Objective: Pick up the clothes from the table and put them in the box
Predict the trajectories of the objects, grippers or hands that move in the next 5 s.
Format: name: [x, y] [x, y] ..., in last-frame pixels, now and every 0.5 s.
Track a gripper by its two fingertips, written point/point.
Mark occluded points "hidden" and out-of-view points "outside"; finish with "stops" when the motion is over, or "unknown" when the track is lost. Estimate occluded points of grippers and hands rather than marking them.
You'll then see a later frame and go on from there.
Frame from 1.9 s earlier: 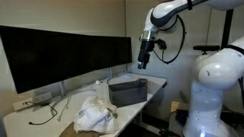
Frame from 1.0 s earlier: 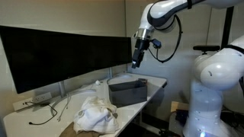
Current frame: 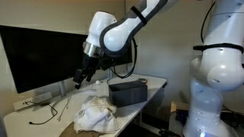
white cloth: [96, 116] [96, 116] [96, 116] [95, 120] [94, 121] [91, 115] [85, 106] [79, 97] [81, 71] [95, 49] [111, 47]
gripper: [88, 81]/[78, 88] [88, 87]/[79, 96] [92, 96]/[85, 108] [102, 105]/[96, 118] [102, 115]/[98, 123] [97, 114]/[95, 118] [91, 106]/[89, 110] [85, 91]/[82, 93] [88, 64]/[85, 66] [100, 41]/[98, 41] [115, 41]/[113, 41]

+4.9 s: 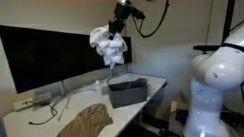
white cloth: [109, 45] [119, 55] [128, 65] [129, 69] [129, 73] [130, 77] [132, 81] [132, 84] [131, 85] [127, 84] [122, 83]
gripper: [113, 40]/[111, 40] [123, 50]/[121, 50] [131, 59]/[129, 59] [132, 64]/[130, 64] [132, 68]/[130, 68] [132, 72]/[130, 73] [134, 78]/[132, 78] [136, 83]/[133, 84] [135, 82]/[133, 83] [135, 81]/[133, 81] [124, 79]/[122, 79]

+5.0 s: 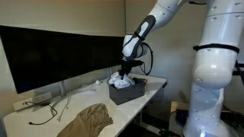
gripper: [124, 79]/[122, 79] [122, 80]/[120, 81] [127, 82]/[123, 83] [133, 79]/[125, 82] [125, 76]/[117, 78] [121, 72]/[114, 74] [117, 78]/[112, 79] [117, 78]/[108, 81] [116, 81]/[110, 83] [114, 82]/[113, 83] [113, 82]/[112, 82]

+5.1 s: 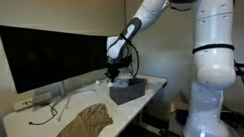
gripper: [112, 82]/[112, 82] [113, 82]/[111, 83] [120, 75]/[114, 77] [123, 72]/[116, 74] [121, 75]/[113, 77] [126, 77]/[118, 79] [125, 77]/[118, 80] [126, 78]/[119, 80] [126, 79]/[120, 82] [121, 81]/[115, 84] [120, 81]/[114, 85]

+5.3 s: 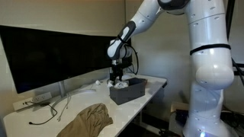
dark gray box: [127, 91] [127, 91] [127, 91] [127, 91] [122, 94] [119, 93] [119, 91] [120, 93] stops
gripper: [120, 81]/[114, 85] [119, 80]/[113, 84] [118, 80]/[111, 84] [116, 84]/[112, 86] [114, 83]/[112, 84] [113, 80]/[111, 80] [113, 78]/[112, 78] [115, 77]/[112, 78] [118, 77]/[111, 79] [121, 81]/[116, 83] [117, 80]/[115, 81]

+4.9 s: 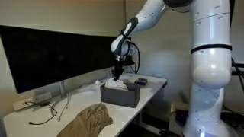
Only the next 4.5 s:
white cloth: [116, 87] [116, 87] [116, 87] [116, 87] [116, 87] [116, 87] [114, 87] [111, 87] stops
dark gray box: [120, 94] [120, 94] [120, 94] [120, 94] [120, 94] [120, 94] [116, 96] [113, 96] stops
gripper: [118, 80]/[115, 81] [117, 83]/[116, 83] [117, 80]/[114, 81] [118, 75]/[112, 76] [120, 79]/[112, 78] [121, 81]/[116, 80] [118, 84]/[116, 84] [116, 84]/[115, 83] [114, 81]/[113, 81] [115, 81]/[110, 79]

